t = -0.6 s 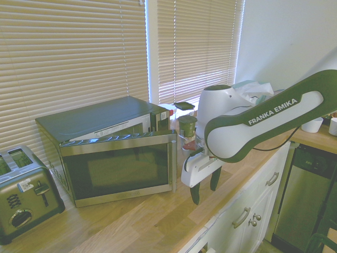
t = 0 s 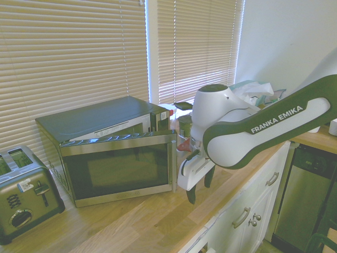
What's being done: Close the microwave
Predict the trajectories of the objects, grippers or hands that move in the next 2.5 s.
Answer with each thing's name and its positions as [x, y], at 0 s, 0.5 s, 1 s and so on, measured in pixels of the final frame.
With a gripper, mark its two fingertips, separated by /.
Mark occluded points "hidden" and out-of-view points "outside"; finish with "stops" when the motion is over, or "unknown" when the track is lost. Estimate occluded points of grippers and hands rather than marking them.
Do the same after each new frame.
microwave door: [122, 168] [122, 168] [122, 168] [120, 164] [115, 157] [112, 154]
robot gripper: [193, 204]/[207, 187] [173, 200]/[190, 182] [141, 186]/[163, 171] [133, 173]/[157, 162] [128, 155]/[153, 146] [125, 150]/[151, 142]

